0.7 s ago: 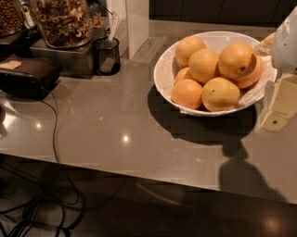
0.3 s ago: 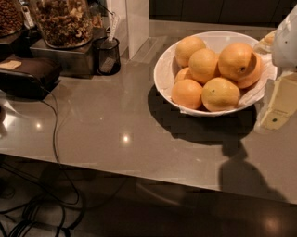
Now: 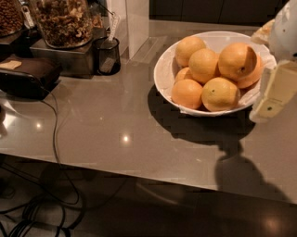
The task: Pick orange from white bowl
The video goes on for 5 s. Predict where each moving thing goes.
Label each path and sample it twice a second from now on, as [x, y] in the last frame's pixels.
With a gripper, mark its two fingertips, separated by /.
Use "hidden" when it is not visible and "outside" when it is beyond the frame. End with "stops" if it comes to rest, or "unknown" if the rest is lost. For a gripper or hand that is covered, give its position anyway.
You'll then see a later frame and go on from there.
large orange: [237, 62] [237, 62] [237, 62] [237, 62] [237, 62] [237, 62] [237, 62] [238, 62] [242, 60] stops
cream two-finger gripper: [254, 118]/[252, 39] [243, 105]/[239, 31] [240, 101]/[235, 28] [237, 96]/[239, 27] [235, 96]/[238, 30] [232, 96]/[233, 35] [230, 94]/[231, 42] [231, 93]/[232, 43] [235, 84]/[237, 43] [238, 78]/[241, 44] [237, 80]/[240, 47]

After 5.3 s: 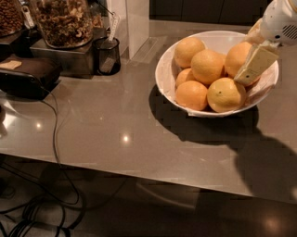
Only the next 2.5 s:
large orange: [243, 61] [235, 60] [226, 60] [222, 52] [227, 51] [232, 52]
cream two-finger gripper: [237, 81]/[239, 49] [230, 80]/[230, 46] [224, 79]/[220, 43] [222, 72]/[213, 34] [228, 71]/[216, 33] [233, 73]/[220, 34]

